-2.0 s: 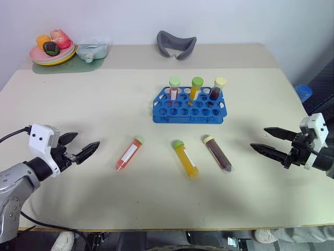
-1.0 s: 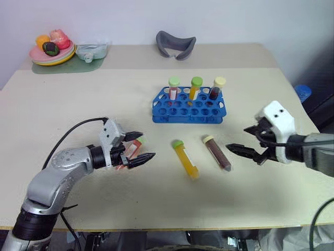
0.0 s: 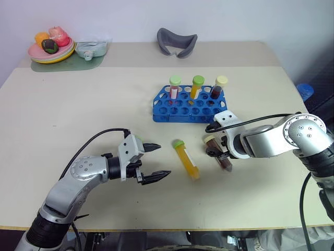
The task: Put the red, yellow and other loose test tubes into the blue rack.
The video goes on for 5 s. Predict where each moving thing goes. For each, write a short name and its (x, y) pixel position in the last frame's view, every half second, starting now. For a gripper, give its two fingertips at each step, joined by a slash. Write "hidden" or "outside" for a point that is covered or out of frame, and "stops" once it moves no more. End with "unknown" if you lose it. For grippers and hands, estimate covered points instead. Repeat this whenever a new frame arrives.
dark brown test tube with cream cap: (218, 154) (221, 151) (214, 138) (213, 92) (221, 95) (220, 98) (219, 104) (217, 104) (217, 104) (217, 104) hidden
yellow test tube with green cap: (186, 159) (186, 159) (186, 159) (186, 159) (186, 159) (186, 159) (186, 159) (186, 159) (186, 159) (186, 159) (187, 139)
left gripper: (161, 146)/(172, 172) (161, 145)/(171, 170) (160, 143)/(171, 168) (151, 126)/(165, 146) (154, 114)/(170, 133) (156, 114)/(172, 133) (156, 116)/(172, 135) (141, 119)/(157, 137) (141, 122)/(153, 143) (143, 136)/(152, 159) (139, 135)/(149, 158)
right gripper: (223, 141)/(206, 152) (221, 141)/(212, 148) (215, 129)/(205, 135) (217, 81)/(204, 86) (229, 88)/(215, 88) (231, 90)/(215, 90) (239, 82)/(210, 87) (228, 109)/(208, 127) (188, 142)/(169, 154) (192, 145)/(177, 155) (192, 126)/(177, 134)

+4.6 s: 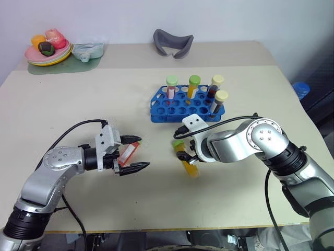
yellow test tube with green cap: (186, 159) (187, 134) (188, 109) (190, 93) (191, 95) (193, 96) (193, 100) (192, 104) (192, 104) (195, 104) (197, 105)
red test tube with light green cap: (127, 154) (127, 154) (127, 154) (127, 154) (127, 154) (127, 154) (127, 154) (127, 154) (127, 154) (128, 143) (137, 124)
left gripper: (142, 139)/(151, 163) (138, 134)/(149, 157) (134, 130)/(146, 151) (132, 121)/(147, 139) (133, 118)/(149, 135) (134, 115)/(150, 131) (127, 115)/(144, 132) (120, 120)/(137, 136) (125, 141)/(137, 156) (126, 134)/(136, 144) (134, 118)/(144, 123)
right gripper: (192, 146)/(177, 155) (192, 121)/(177, 129) (192, 97)/(177, 103) (195, 83)/(180, 85) (198, 86)/(184, 87) (201, 89)/(187, 89) (203, 73)/(183, 84) (200, 73)/(177, 97) (180, 143)/(176, 177) (179, 141)/(175, 175) (185, 138)/(177, 167)

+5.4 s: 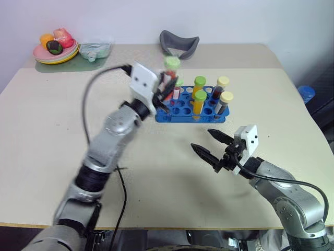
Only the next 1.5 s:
red test tube with light green cap: (169, 81) (178, 94) (177, 100) (175, 106)
left gripper: (165, 73)/(177, 78) (174, 87)/(185, 93) (173, 87)/(186, 94) (172, 87)/(187, 96)
right gripper: (207, 130)/(190, 143) (216, 128)/(197, 139) (215, 126)/(197, 137) (215, 124)/(197, 136)

